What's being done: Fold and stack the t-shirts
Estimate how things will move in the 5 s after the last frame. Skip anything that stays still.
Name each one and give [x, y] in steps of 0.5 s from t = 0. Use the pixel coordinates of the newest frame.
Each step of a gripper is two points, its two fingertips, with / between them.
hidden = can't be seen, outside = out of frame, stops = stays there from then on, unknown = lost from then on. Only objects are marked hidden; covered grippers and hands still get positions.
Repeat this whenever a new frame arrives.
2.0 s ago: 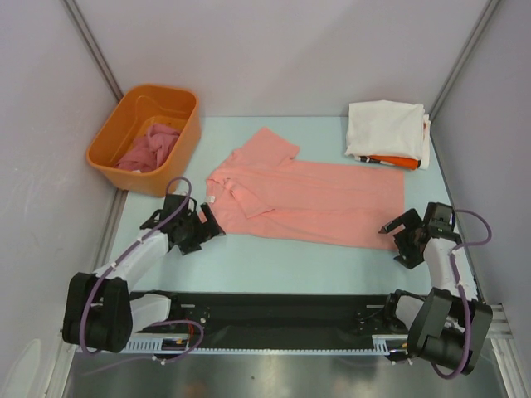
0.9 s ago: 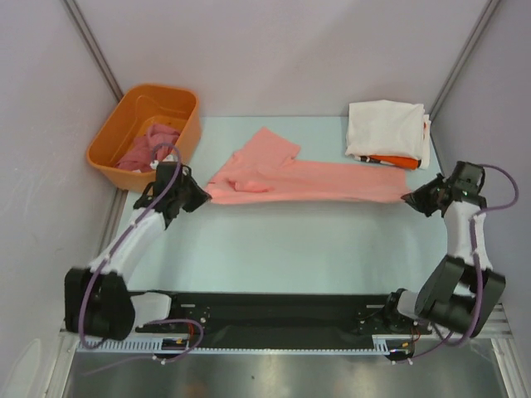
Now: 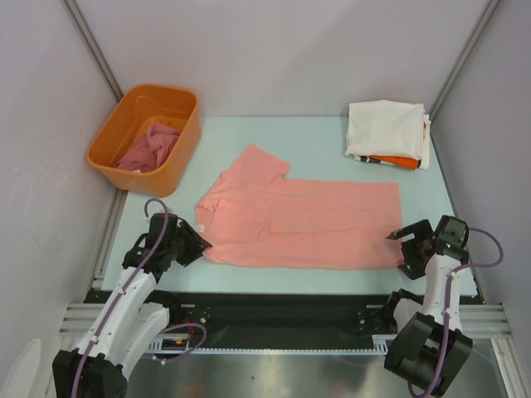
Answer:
salmon pink t-shirt: [294, 218] [294, 218] [294, 218] [294, 218] [294, 218] [294, 218] [294, 218] [294, 218] [294, 221] [297, 227] [297, 231]
robot's left gripper: [201, 253]/[210, 245] [209, 172]/[226, 167] [240, 140]/[254, 138] [247, 149]/[251, 149] [250, 150]/[250, 150] [250, 150]/[250, 150] [250, 150]/[250, 150] [249, 154]/[249, 154] [241, 161]/[241, 161] [225, 189]/[225, 189] [219, 204]/[219, 204]
robot's right gripper: [389, 237]/[399, 264] [390, 202]/[409, 224] [371, 205]/[394, 222] [373, 207]/[397, 223] [385, 188]/[405, 205] [394, 176]/[408, 185] [394, 183]/[396, 184] [388, 180]/[388, 180] [393, 191]/[393, 191] [404, 202]/[404, 202] [403, 206]/[403, 206]

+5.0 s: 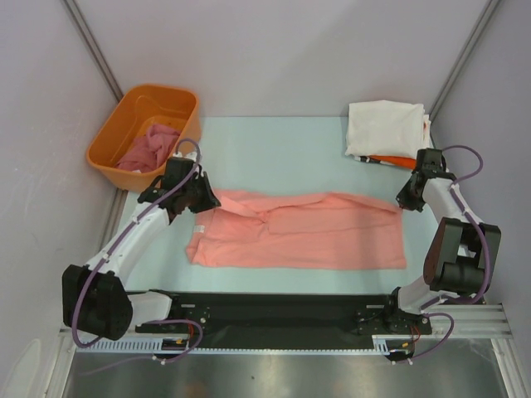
salmon pink t-shirt: [297, 231] [297, 233] [297, 235] [298, 235] [302, 234] [315, 222] [312, 202] [310, 192] [309, 192] [304, 194] [292, 201]
robot's left gripper: [219, 204]/[219, 204] [215, 217]/[215, 217] [204, 238]/[216, 233] [197, 263]/[219, 247] [206, 257]/[219, 246] [229, 204]/[229, 204] [255, 141]/[261, 137] [234, 124]/[254, 112] [217, 167]/[239, 156] [201, 187]/[225, 179] [193, 205]/[218, 197]
robot's right gripper: [403, 206]/[403, 206] [407, 212]/[407, 212] [395, 206]/[418, 222] [373, 201]/[398, 215] [374, 201]/[398, 215] [382, 201]/[405, 216] [361, 209]/[384, 222] [335, 242]/[356, 250] [328, 268]/[342, 271] [319, 268]/[319, 268] [259, 285]/[279, 282]

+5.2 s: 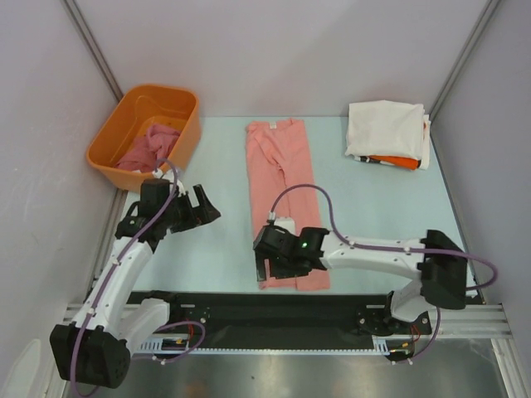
salmon pink t-shirt: [285, 205] [285, 205] [285, 205] [285, 205] [285, 205] [281, 209] [279, 197] [279, 183] [279, 179] stops
robot's left gripper: [195, 221]/[219, 213] [213, 234]/[230, 223] [231, 267]/[251, 261] [249, 278]/[263, 275] [264, 285]/[266, 285] [254, 293]/[254, 293] [246, 248]/[246, 248] [247, 194]/[247, 194] [250, 183]/[250, 183] [246, 167]/[252, 165] [224, 194]/[234, 190]
robot's right gripper: [261, 276]/[288, 273] [308, 265]/[332, 268] [323, 277]/[334, 280] [325, 281]/[328, 283] [326, 282]/[326, 282] [324, 291]/[324, 291] [314, 239]/[314, 239] [313, 193]/[313, 193] [311, 185]/[311, 185] [302, 158]/[315, 163] [313, 192]/[330, 199]

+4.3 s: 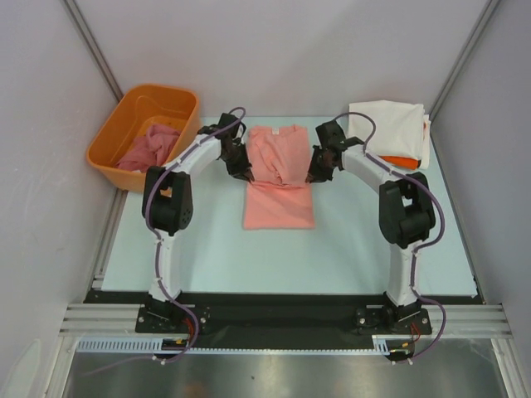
salmon pink t-shirt: [279, 178] [279, 178] [279, 178] [279, 178] [279, 178] [280, 183] [282, 190] [281, 198] [282, 196] [281, 192] [280, 192]
robot's left gripper: [250, 180]/[253, 179] [226, 174]/[235, 170] [226, 227]/[240, 222] [233, 229]/[246, 223] [238, 234]/[250, 229] [248, 231]/[248, 231] [248, 235]/[248, 235] [243, 246]/[243, 246] [243, 205]/[243, 205] [242, 174]/[242, 174] [240, 172]/[243, 170]
robot's right gripper: [308, 180]/[310, 181] [312, 168]/[328, 175] [313, 220]/[327, 227] [310, 224]/[314, 226] [310, 226]/[311, 227] [312, 227]/[312, 227] [321, 234]/[321, 234] [329, 238]/[329, 238] [325, 196]/[325, 196] [315, 165]/[315, 165] [308, 160]/[315, 164]

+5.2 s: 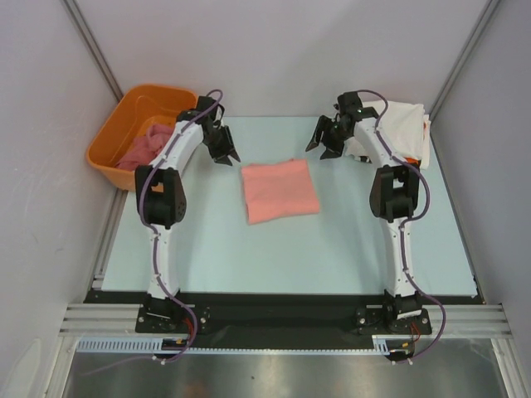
salmon pink t-shirt: [280, 192] [280, 192] [280, 195] [278, 201] [279, 201] [279, 201] [279, 201] [279, 201] [279, 201] [293, 191] [323, 168]
robot's left gripper: [232, 164]/[240, 161] [257, 196]/[265, 194] [266, 216]/[272, 214] [237, 223]/[244, 223] [261, 174]/[269, 173] [261, 181]/[267, 179] [235, 174]/[244, 172] [199, 217]/[210, 216] [188, 221]/[200, 219] stops
robot's right gripper: [307, 151]/[320, 158] [283, 185]/[295, 191] [292, 205]/[301, 211] [278, 224]/[290, 228] [287, 174]/[300, 180] [303, 182]/[314, 189] [316, 176]/[331, 186] [315, 187]/[329, 195] [303, 181]/[313, 185] [313, 186]/[313, 186] [346, 141]/[346, 141]

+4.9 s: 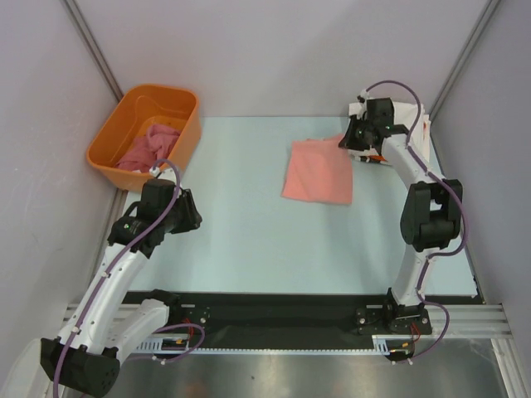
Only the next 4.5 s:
salmon pink t-shirt: [319, 171] [346, 149] [364, 136] [371, 125] [378, 115] [383, 118] [385, 121] stops
robot's right gripper: [342, 146]/[342, 146] [363, 121]/[363, 121] [378, 107]/[378, 107] [389, 97]/[389, 97] [397, 87]/[397, 87] [407, 93]/[407, 93] [408, 96]/[434, 101] [427, 78]/[454, 91] [337, 160]/[360, 172] [282, 232]/[307, 233]

